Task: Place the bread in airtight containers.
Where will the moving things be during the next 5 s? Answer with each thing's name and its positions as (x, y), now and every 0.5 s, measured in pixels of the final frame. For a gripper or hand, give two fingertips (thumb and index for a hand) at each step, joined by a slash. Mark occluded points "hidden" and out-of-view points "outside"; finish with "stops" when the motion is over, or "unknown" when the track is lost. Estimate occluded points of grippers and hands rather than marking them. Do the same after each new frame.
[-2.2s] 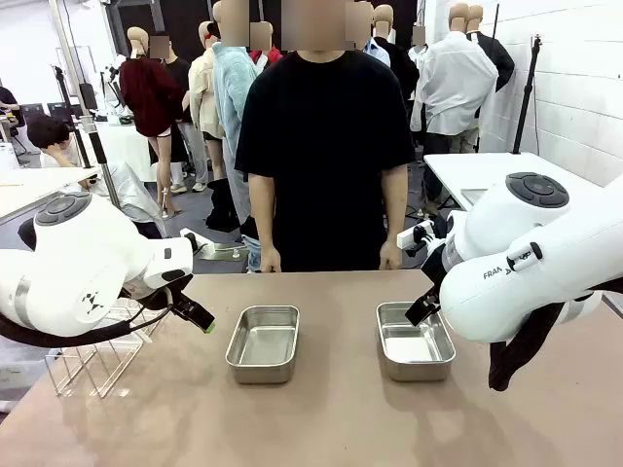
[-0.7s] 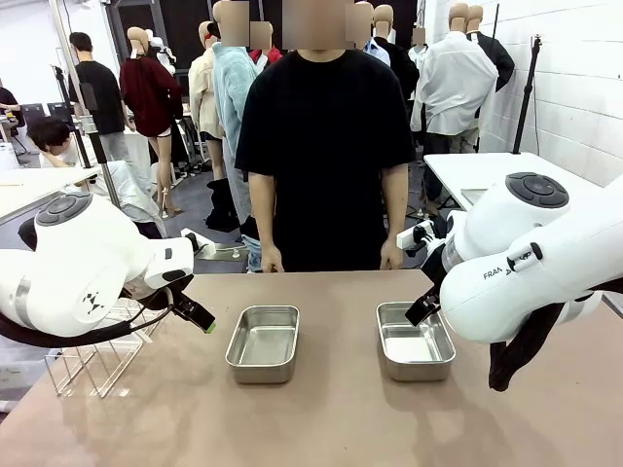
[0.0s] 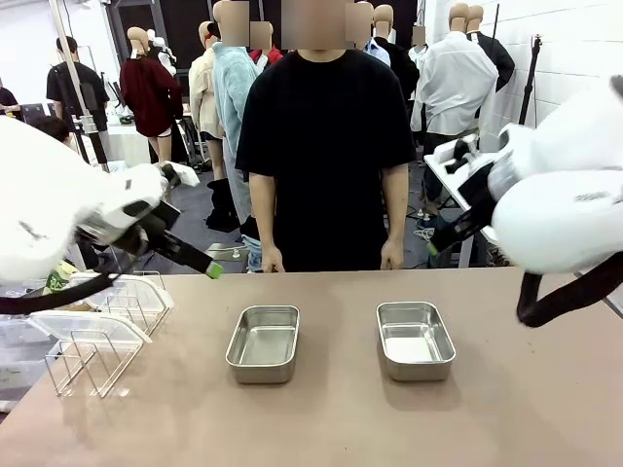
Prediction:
perforated metal tray: (522, 207) (522, 207) (522, 207) (522, 207) (521, 206) (520, 204) (519, 203) (450, 206) (352, 222) (310, 224) (318, 223)
croissant: hidden (521, 207) hidden hidden hidden hidden hidden (437, 205) (325, 220) (286, 221) (294, 219)
croissant: hidden (512, 197) hidden hidden hidden hidden (509, 193) (459, 199) (368, 217) (331, 219) (338, 218)
metal tongs: hidden (545, 219) hidden hidden hidden hidden hidden (412, 211) (283, 218) (242, 220) (250, 218)
hand on the left: (283, 272)/(274, 279) (283, 272)/(274, 279) (284, 272)/(274, 279) (380, 244)/(375, 255) (431, 229)/(427, 242) (464, 220)/(460, 233) (498, 211)/(494, 225) (401, 210)/(397, 221) (275, 210)/(267, 219) (241, 211)/(231, 216) (249, 209)/(239, 215)
hand on the right: (383, 269)/(392, 275) (383, 269)/(392, 275) (383, 269)/(393, 275) (442, 212)/(441, 220) (465, 193)/(463, 201) (476, 186)/(477, 194) (487, 180)/(490, 187) (461, 187)/(466, 192) (413, 211)/(425, 211) (382, 214)/(393, 215) (389, 213)/(399, 215)
robot's left gripper: (218, 275)/(191, 260) (179, 277)/(162, 267) (184, 281)/(166, 271) stops
robot's right gripper: (468, 229)/(432, 248) (483, 230)/(452, 245) (485, 264)/(456, 280) stops

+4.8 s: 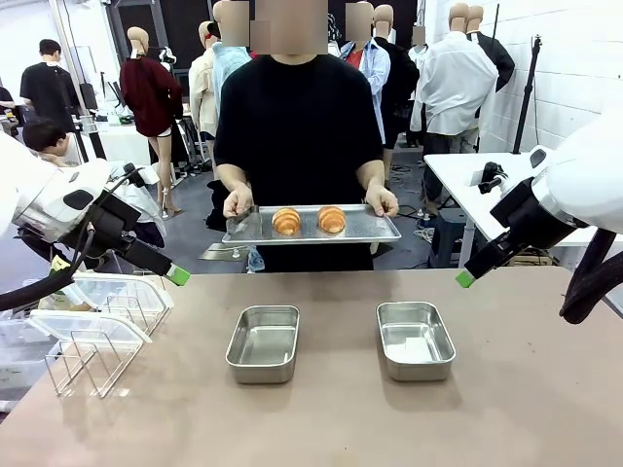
perforated metal tray: (311, 224) (329, 221) stops
croissant: (286, 221) (305, 217) stops
croissant: (331, 219) (349, 216) stops
metal tongs: (243, 220) (260, 215) stops
hand on the left: (240, 211)/(231, 217) (261, 206)/(252, 212) stops
hand on the right: (381, 214)/(391, 215) (401, 212)/(411, 214) (401, 212)/(411, 214) (399, 211)/(409, 213) stops
robot's left gripper: (185, 281)/(166, 270) (185, 281)/(166, 270) (185, 281)/(166, 270) (185, 281)/(166, 270) (214, 305)/(192, 295) (241, 304)/(208, 305) (248, 308)/(210, 314) (247, 309)/(208, 314) (252, 309)/(212, 315) (256, 314)/(215, 318) (260, 326)/(219, 328)
robot's right gripper: (490, 266)/(461, 282) (490, 266)/(461, 282) (490, 266)/(461, 282) (491, 265)/(461, 281) (510, 273)/(472, 280) (482, 329)/(438, 333) (480, 324)/(435, 327) (481, 324)/(436, 327) (475, 320)/(430, 319) (471, 321)/(427, 321) (471, 330)/(427, 329)

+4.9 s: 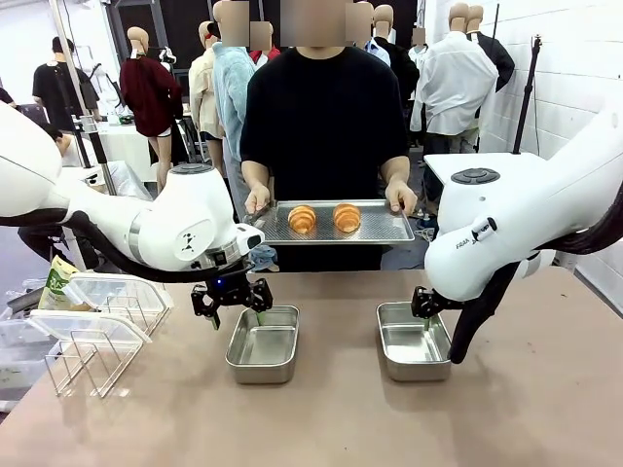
steel container: (263, 344) (263, 344) (263, 344) (263, 345) (262, 346) (262, 346) (263, 342) (264, 317) (250, 285) (246, 279) (245, 280)
steel container: (415, 341) (415, 341) (415, 341) (416, 341) (419, 340) (422, 340) (422, 338) (423, 324) (429, 285) (432, 277) (434, 277)
robot's left gripper: (261, 324)/(220, 326) (255, 334)/(214, 335) (257, 340)/(217, 340) (260, 341)/(223, 340) (250, 345)/(231, 344) (241, 346)/(240, 346) (241, 345)/(239, 345) (245, 324)/(244, 324) (229, 287)/(228, 287) (222, 282)/(220, 282) (222, 283)/(221, 283)
robot's right gripper: (470, 329)/(426, 328) (470, 334)/(426, 333) (468, 336)/(424, 334) (468, 337)/(425, 335) (457, 340)/(433, 339) (445, 339)/(443, 339) (445, 338)/(443, 338) (446, 324)/(445, 324) (452, 280)/(450, 280) (455, 277)/(453, 277) (457, 275)/(455, 275)

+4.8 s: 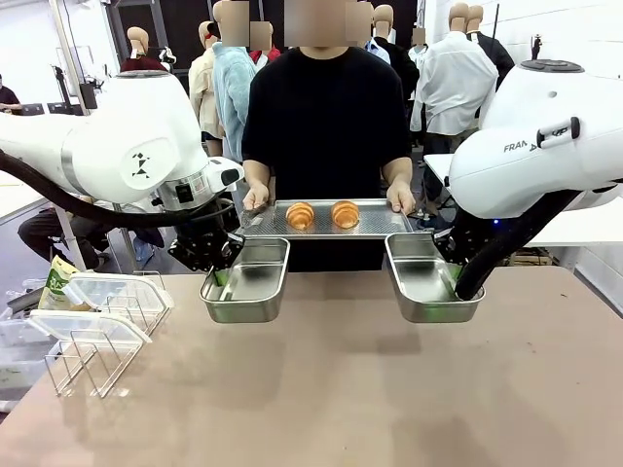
perforated metal tray: (324, 219) (325, 220) (325, 221) (331, 227) (334, 233) (342, 236) (356, 237) (357, 238) (349, 235) (330, 229) (315, 227)
croissant: (300, 216) (299, 217) (298, 219) (304, 225) (308, 227) (351, 238) (424, 256) (426, 279) stops
croissant: (345, 214) (344, 214) (343, 215) (347, 219) (349, 223) (359, 224) (375, 225) (376, 226) (367, 225) (345, 221) (330, 219)
metal tongs: (256, 214) (258, 214) (260, 215) (274, 201) (293, 199) (334, 204) (395, 205) (399, 209) (298, 198) (282, 212) (270, 212)
hand on the left: (258, 205)/(249, 210) (264, 208)/(249, 212) (270, 211)/(249, 214) (280, 191)/(262, 202) (294, 187)/(278, 200) (328, 182)/(313, 196) (379, 168)/(363, 183) (383, 172)/(365, 190) (294, 190)/(279, 202) (284, 203)/(266, 214) (270, 202)/(250, 213)
hand on the right: (396, 210)/(407, 213) (394, 209)/(404, 212) (393, 208)/(402, 210) (392, 210)/(401, 212) (391, 211)/(400, 212) (397, 210)/(407, 211) (411, 209)/(420, 211) (412, 210)/(421, 212) (407, 211)/(417, 212) (389, 211)/(399, 211) (373, 207)/(383, 209)

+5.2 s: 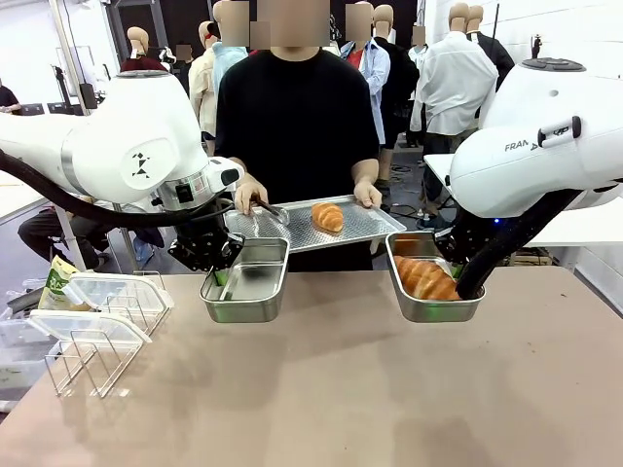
steel container: (434, 277) (434, 277) (434, 277) (433, 281) (431, 308) (423, 319) (426, 328) (426, 335) (424, 340) stops
perforated metal tray: (313, 225) (325, 223) stops
croissant: (426, 279) (426, 279) (426, 279) (425, 283) (424, 310) (418, 321) (421, 330) (421, 337) (420, 342) stops
croissant: (327, 217) (337, 215) (343, 212) stops
metal tongs: (267, 211) (276, 208) stops
hand on the left: (266, 202)/(246, 214) (277, 200)/(258, 211) (285, 197)/(266, 208) stops
hand on the right: (368, 205)/(378, 206) (379, 204)/(389, 204) (386, 203)/(396, 203) stops
robot's right gripper: (457, 275)/(455, 275) (457, 275)/(455, 275) (457, 275)/(455, 275) (457, 275)/(455, 275) (454, 306)/(452, 306) (445, 316)/(443, 316) (450, 328)/(448, 328) (450, 335)/(448, 335) (448, 335)/(446, 335) (458, 335)/(435, 334) (469, 331)/(427, 330)

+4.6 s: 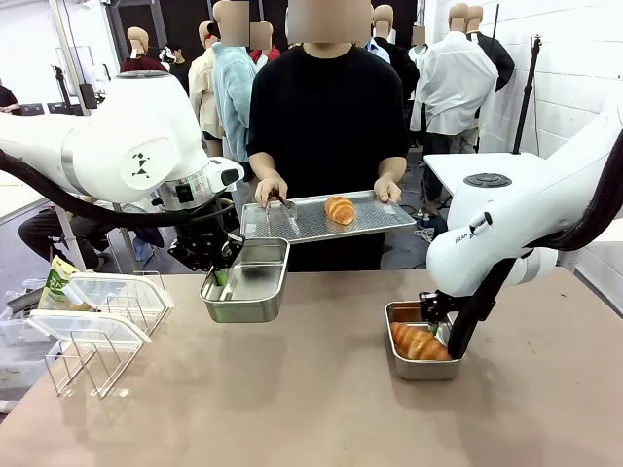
croissant: (340, 210) (339, 210) (339, 210) (338, 211) (338, 211) (338, 211) (338, 211) (338, 211) (336, 212) (330, 213) (300, 201)
metal tongs: (279, 209) (279, 209) (279, 209) (278, 209) (278, 209) (278, 209) (278, 209) (278, 209) (287, 206) (307, 199) (292, 184)
hand on the left: (285, 197)/(265, 207) (285, 197)/(264, 207) (284, 197)/(264, 207) (284, 198)/(264, 208) (284, 198)/(264, 208) (284, 198)/(264, 208) (284, 198)/(264, 208) (284, 198)/(264, 208) (291, 195)/(272, 206) (307, 187)/(291, 200) (296, 174)/(278, 188)
robot's right gripper: (461, 334)/(434, 333) (469, 331)/(427, 330) (470, 332)/(428, 332) (471, 331)/(428, 331) (475, 325)/(432, 325) (485, 268)/(438, 269) (503, 246)/(453, 247) stops

